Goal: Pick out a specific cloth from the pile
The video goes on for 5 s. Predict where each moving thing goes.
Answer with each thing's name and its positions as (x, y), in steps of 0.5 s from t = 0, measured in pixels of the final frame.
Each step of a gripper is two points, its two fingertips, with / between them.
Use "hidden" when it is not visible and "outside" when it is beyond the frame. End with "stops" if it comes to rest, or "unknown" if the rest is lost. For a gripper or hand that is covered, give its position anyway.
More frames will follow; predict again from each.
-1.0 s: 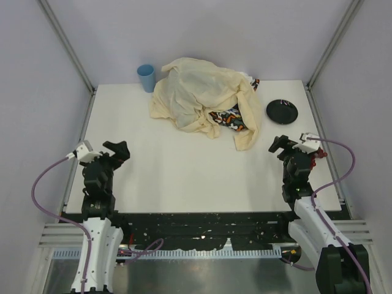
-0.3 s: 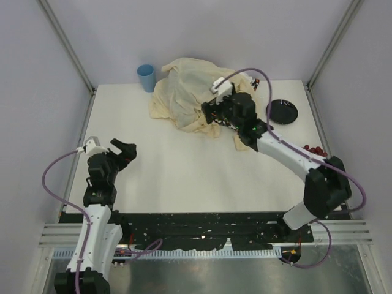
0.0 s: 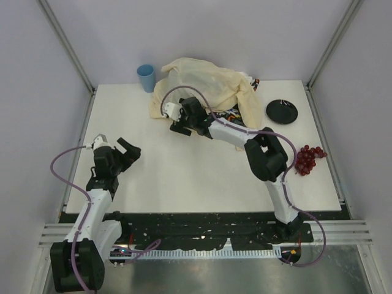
cream cloth: (205, 97) (206, 89) (210, 79) (219, 74) (218, 75) (217, 74) (215, 78) (212, 88) stops
dark blue jeans: hidden hidden (203, 103) (214, 105) (213, 105) (211, 105) (194, 102) (156, 97) (122, 114) (90, 140) (134, 148)
orange and black patterned cloth: (229, 117) (229, 114) (232, 110) (239, 113) (239, 113) (238, 113) (237, 115) (236, 119) (237, 122) stops
blue and white patterned cloth: (252, 83) (252, 83) (257, 82) (268, 80) (267, 80) (267, 80) (266, 80) (266, 81) (250, 85) (222, 86) (222, 86)
left gripper: (119, 139)/(140, 150) (122, 130)/(143, 142) (146, 105)/(163, 121) (168, 87)/(183, 105) (183, 89)/(196, 109) (186, 92)/(195, 107) (172, 77)/(177, 84) (127, 37)/(130, 45) (71, 50)/(76, 57) (26, 63)/(34, 66) (105, 90)/(109, 98)
right gripper: (181, 101)/(171, 129) (182, 99)/(175, 118) (192, 82)/(191, 87) (238, 52)/(238, 59) (237, 54)/(237, 61) (234, 58)/(235, 64) (231, 64)/(232, 70) (231, 73)/(232, 80) (232, 77)/(233, 83) (232, 79)/(233, 85) (233, 80)/(234, 88)

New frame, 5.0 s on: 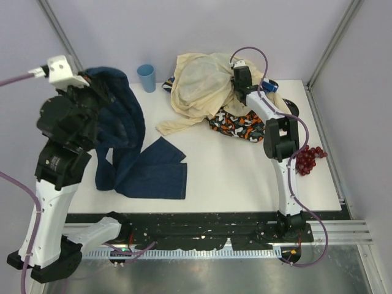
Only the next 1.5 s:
dark blue jeans: (132, 146) (146, 164) stops
left gripper: (102, 83)/(107, 91) (132, 156)/(136, 161) (112, 142)/(134, 157) (112, 148)/(134, 157)
right gripper: (233, 80)/(234, 86) (235, 81)/(238, 102) (245, 111)/(258, 114) (260, 154)/(274, 160)

